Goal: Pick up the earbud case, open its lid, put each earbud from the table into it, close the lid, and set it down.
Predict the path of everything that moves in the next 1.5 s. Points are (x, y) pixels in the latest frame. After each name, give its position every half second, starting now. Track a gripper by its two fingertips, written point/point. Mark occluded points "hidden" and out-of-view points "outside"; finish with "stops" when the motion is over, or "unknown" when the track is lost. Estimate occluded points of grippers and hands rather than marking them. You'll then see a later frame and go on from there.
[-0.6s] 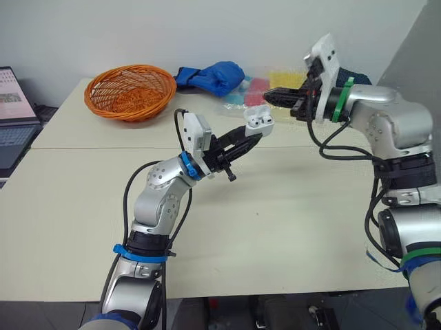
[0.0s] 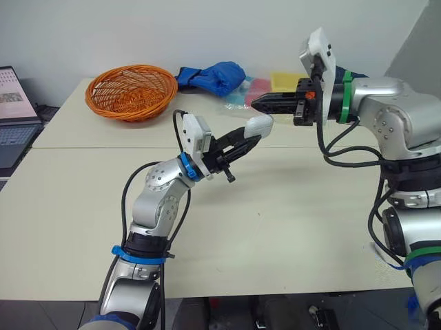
white earbud case: (259, 126) (257, 125) (249, 153) (241, 184)
left gripper: (261, 135)/(253, 127) (261, 133)/(252, 125) (251, 158)/(246, 157) (244, 186)/(240, 188)
right gripper: (252, 102)/(251, 105) (254, 108)/(253, 110) (276, 145)/(269, 165) (276, 172)/(269, 203)

